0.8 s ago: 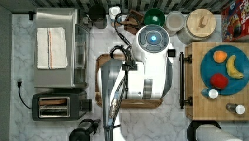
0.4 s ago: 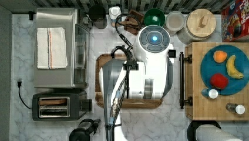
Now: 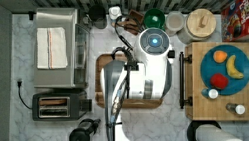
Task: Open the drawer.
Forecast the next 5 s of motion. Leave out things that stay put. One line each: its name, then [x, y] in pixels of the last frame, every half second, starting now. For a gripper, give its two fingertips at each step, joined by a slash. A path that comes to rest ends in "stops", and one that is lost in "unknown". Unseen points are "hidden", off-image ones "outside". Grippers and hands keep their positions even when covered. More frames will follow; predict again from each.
gripper: [148, 71]/[133, 57] [156, 75]/[138, 69] [173, 81]/[154, 77] [192, 80]/[172, 78] [203, 79]/[184, 77] [196, 77]/[178, 76] [192, 73]/[174, 72] [188, 80]/[172, 79] [187, 86]/[171, 85] [186, 85]/[170, 84] [185, 84]/[170, 82]

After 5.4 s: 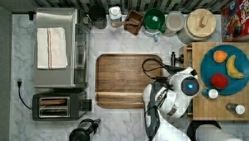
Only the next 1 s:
wooden drawer with black handle: [205, 81] [187, 81] [175, 81]
gripper: [177, 81]/[162, 78] [156, 76]/[141, 74] [145, 76]/[130, 73]

